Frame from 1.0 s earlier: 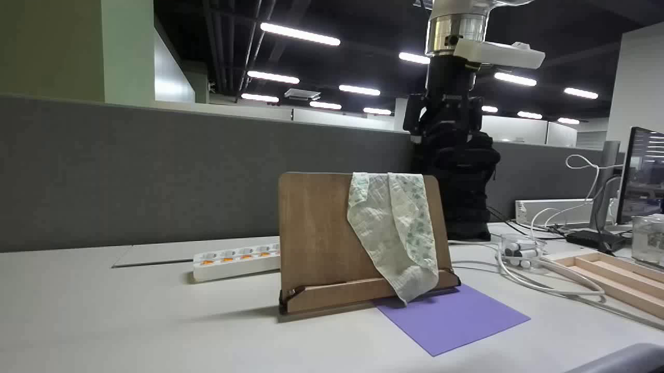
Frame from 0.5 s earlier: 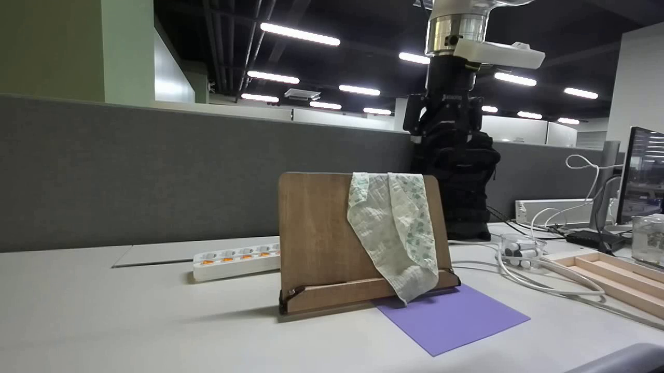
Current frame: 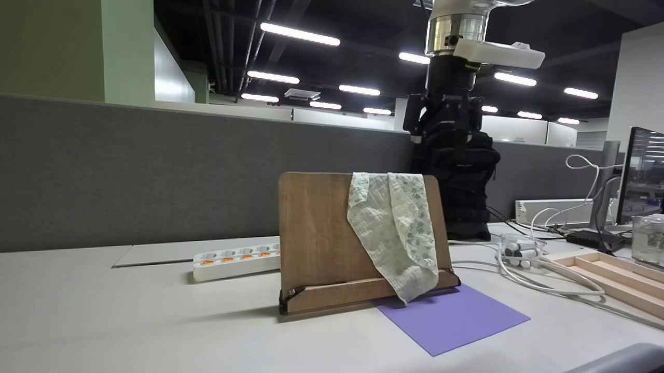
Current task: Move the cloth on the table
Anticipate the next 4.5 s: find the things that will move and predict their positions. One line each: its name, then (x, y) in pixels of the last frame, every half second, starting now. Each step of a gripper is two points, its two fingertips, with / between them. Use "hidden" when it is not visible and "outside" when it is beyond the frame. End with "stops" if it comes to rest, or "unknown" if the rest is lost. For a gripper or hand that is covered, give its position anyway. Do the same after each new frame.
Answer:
white and green patterned cloth: (396, 230) (396, 230) (396, 230) (394, 232) (389, 233) (390, 234) (419, 260) (461, 300) (454, 325) (453, 328)
black robot gripper: (417, 143)/(462, 145) (409, 165)/(450, 167) (400, 184)/(435, 184) (388, 198)/(415, 195) (386, 206)/(398, 202) (411, 208)/(415, 207) (464, 208)/(469, 207) (493, 224)/(499, 220) (459, 222)/(495, 218) (439, 222)/(488, 220)

